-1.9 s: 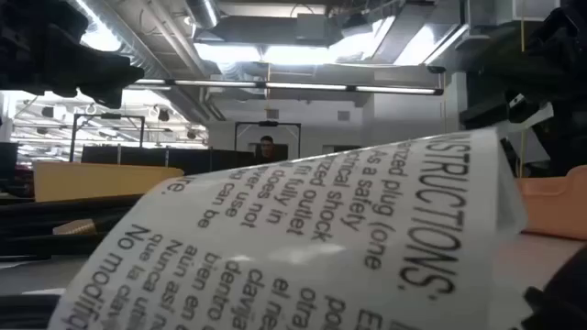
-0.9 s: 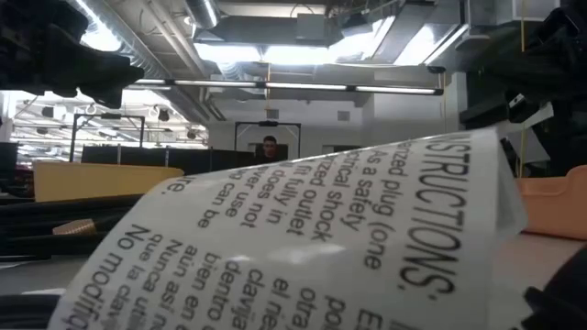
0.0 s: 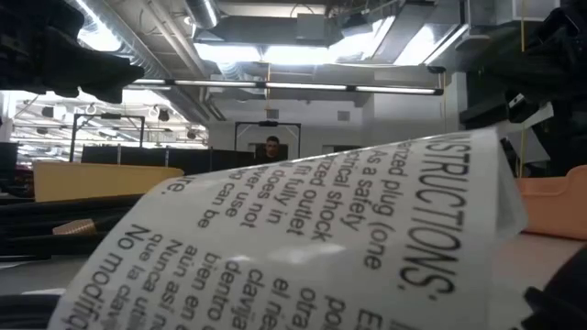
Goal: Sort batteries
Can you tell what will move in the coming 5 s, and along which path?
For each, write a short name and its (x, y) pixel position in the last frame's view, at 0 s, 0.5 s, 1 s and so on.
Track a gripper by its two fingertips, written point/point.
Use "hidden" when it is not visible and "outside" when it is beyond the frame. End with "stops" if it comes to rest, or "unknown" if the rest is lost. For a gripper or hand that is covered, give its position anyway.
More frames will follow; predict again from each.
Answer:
robot's left gripper: (141, 74)/(129, 68) (141, 76)/(129, 65) (141, 76)/(130, 64) (142, 77)/(131, 65) (142, 76)/(132, 64) (142, 77)/(132, 65) (142, 77)/(132, 65) (143, 72)/(132, 59) (148, 65)/(139, 51) (171, 67)/(163, 53) (178, 87)/(171, 74)
robot's right gripper: (494, 62)/(492, 64) (494, 58)/(492, 60) (503, 6)/(497, 13) outside (431, 80)/(418, 79) (385, 169)/(373, 167) (382, 208)/(373, 205) (388, 223)/(382, 220) (376, 189)/(375, 189) (370, 152)/(369, 152) (407, 170)/(410, 167)

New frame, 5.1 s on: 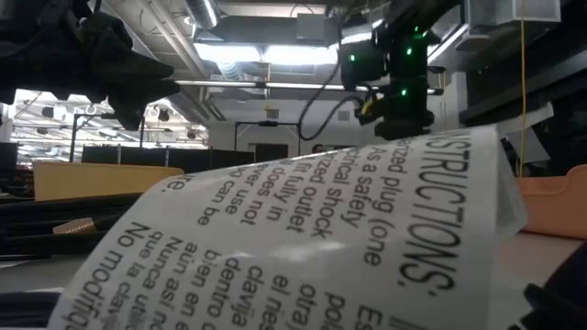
robot's left gripper: (178, 87)/(171, 74) (178, 88)/(171, 74) (178, 88)/(171, 74) (178, 88)/(171, 75) (178, 88)/(171, 75) (178, 88)/(171, 75) (178, 88)/(171, 74) (178, 52)/(170, 36) (198, 38)/(190, 22) (254, 46)/(251, 30) (315, 78)/(316, 65)
robot's right gripper: (408, 173)/(413, 169) (458, 210)/(468, 207) (456, 217)/(466, 215) (446, 216)/(454, 214) (448, 215)/(449, 215) (451, 212)/(453, 212) (445, 187)/(447, 188) (465, 176)/(466, 178) (489, 168)/(488, 169) (555, 151)/(551, 152) outside

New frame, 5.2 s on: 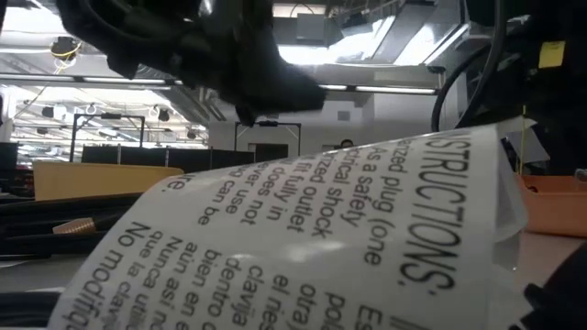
black and copper battery: hidden hidden hidden hidden hidden hidden hidden hidden (244, 134) (146, 137) hidden
robot's left gripper: (320, 114)/(323, 105) (291, 166)/(296, 163) (277, 199)/(281, 200) (271, 206)/(276, 209) (271, 206)/(277, 209) (268, 219)/(273, 223) (267, 222)/(268, 222) (274, 194)/(274, 194) (237, 119)/(238, 118) (128, 130)/(128, 129) (99, 158)/(99, 158)
robot's right gripper: outside outside outside (577, 122)/(546, 123) (540, 83)/(512, 88) (539, 83)/(512, 88) (539, 83)/(512, 87) (529, 80)/(502, 86) (486, 76)/(464, 80) (413, 110)/(399, 106) (395, 180)/(391, 176)

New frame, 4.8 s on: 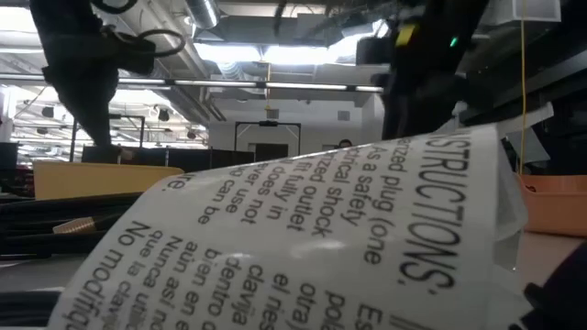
robot's left gripper: (106, 150)/(106, 149) (97, 164)/(98, 163) (97, 164)/(98, 163) (106, 162)/(108, 161) stops
robot's right gripper: (394, 158)/(386, 152) (396, 189)/(394, 186) (403, 190)/(400, 190) (397, 196)/(395, 197) (398, 215)/(398, 212) (397, 214)/(397, 210) (400, 215)/(399, 211) (420, 202)/(417, 198) (434, 204)/(430, 205) (416, 207)/(415, 205) (413, 206)/(414, 204)

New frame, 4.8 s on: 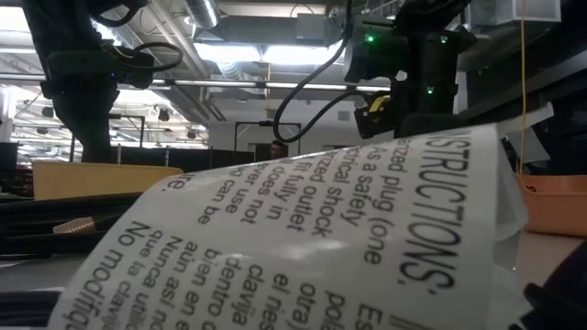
dark cylindrical battery: hidden hidden hidden hidden hidden hidden (244, 110) (166, 118) (140, 135) hidden hidden
robot's left gripper: (106, 162)/(107, 161) (106, 162)/(107, 161) (106, 162)/(107, 161) (106, 162)/(107, 161) (106, 162)/(107, 161) (140, 149)/(143, 144) (147, 94)/(147, 86) (141, 43)/(141, 39) (97, 60)/(96, 56) (80, 52)/(79, 46) (138, 8)/(135, 2)
robot's right gripper: (418, 207)/(417, 206) (411, 206)/(412, 204) (426, 225)/(426, 222) (425, 226)/(424, 223) (415, 215)/(415, 215) (360, 164)/(360, 164) (226, 83)/(226, 84) (153, 87)/(154, 88) (135, 117)/(135, 117) (131, 112)/(144, 118) (188, 48)/(197, 54)

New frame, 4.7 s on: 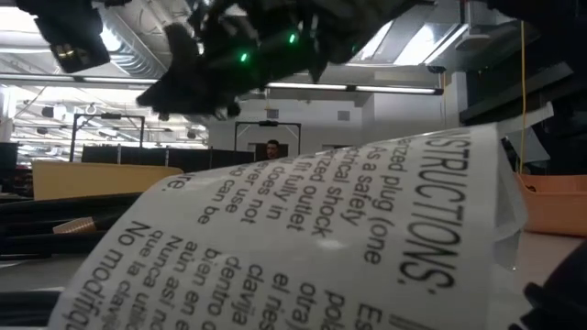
small cylindrical battery: hidden hidden hidden hidden hidden hidden hidden hidden hidden (299, 156) (411, 58)
robot's left gripper: (97, 47)/(95, 42) outside (209, 44)/(209, 44) (162, 139)/(161, 139) (149, 173)/(149, 173) (190, 188)/(184, 186) (201, 213)/(184, 210) (202, 231)/(191, 234) (202, 235)/(200, 236) (276, 183)/(276, 182) (436, 37)/(440, 29)
robot's right gripper: (143, 85)/(156, 92) (229, 25)/(237, 30) outside outside outside outside outside (420, 2)/(418, 8) outside outside outside

